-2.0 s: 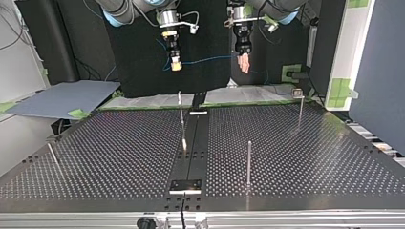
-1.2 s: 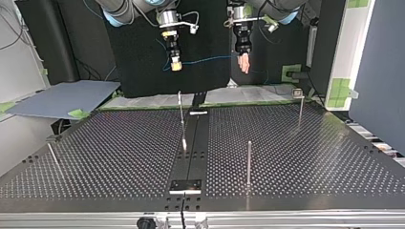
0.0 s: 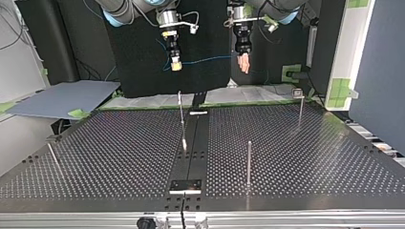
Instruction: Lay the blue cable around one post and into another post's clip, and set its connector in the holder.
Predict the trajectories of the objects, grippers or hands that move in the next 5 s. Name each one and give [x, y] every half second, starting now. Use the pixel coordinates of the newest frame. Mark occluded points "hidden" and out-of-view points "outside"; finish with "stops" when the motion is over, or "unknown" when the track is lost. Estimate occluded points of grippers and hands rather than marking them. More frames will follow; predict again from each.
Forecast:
blue cable: [220, 57] [219, 56] [219, 55] [220, 49] [220, 50] [220, 56] [220, 58] [219, 64] [217, 76] [216, 89] [221, 99]
robot's left gripper: [243, 62] [244, 62] [244, 62] [239, 50] [238, 49] [236, 57] [240, 60] [240, 60] [245, 76] [251, 91] [275, 106]
robot's right gripper: [176, 66] [175, 65] [173, 63] [173, 63] [173, 63] [178, 71] [175, 73] [175, 74] [170, 89] [168, 102] [173, 109]

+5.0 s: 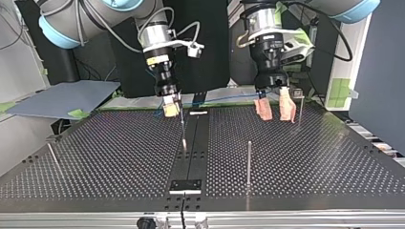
blue cable: [221, 99] [225, 109] [232, 120] [244, 135] [252, 147] [258, 157] [254, 159] [243, 157] [236, 157] [234, 156] [231, 155]
robot's left gripper: [273, 105] [276, 113] [283, 122] [296, 138] [300, 164] [301, 171] [295, 169] [284, 164] [279, 162] [275, 161] [273, 161]
robot's right gripper: [173, 108] [170, 123] [173, 135] [181, 145] [184, 154] [187, 165] [178, 168] [156, 171] [145, 155] [145, 144] [149, 121]

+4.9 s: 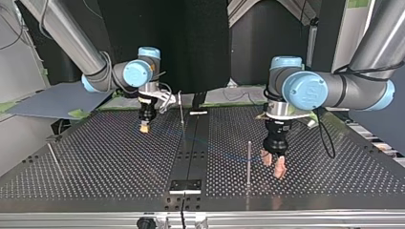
blue cable: [232, 156] [230, 153] [228, 148] [227, 143] [226, 138] [228, 138] [231, 134] stops
robot's right gripper: [147, 126] [152, 100] [149, 78] [147, 57] [141, 37] [138, 59] [142, 72] [138, 84] [135, 90] [140, 84] [140, 83]

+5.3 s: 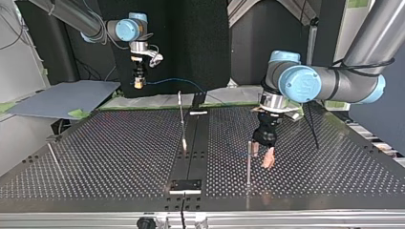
robot's left gripper: [261, 152] [264, 151] [267, 148] [262, 138] [268, 127] [283, 136] [288, 148] [289, 142] [287, 128] [286, 119] [286, 119]

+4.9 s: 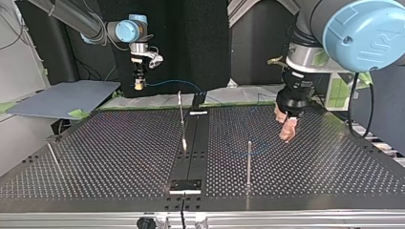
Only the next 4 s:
robot's left gripper: [286, 119] [285, 119] [285, 119] [285, 119] [282, 115] [258, 101] [236, 85] [225, 64] [224, 40]
robot's right gripper: [140, 85] [141, 85] [141, 85] [140, 85] [140, 85] [141, 87] [144, 88] [147, 86] [151, 86]

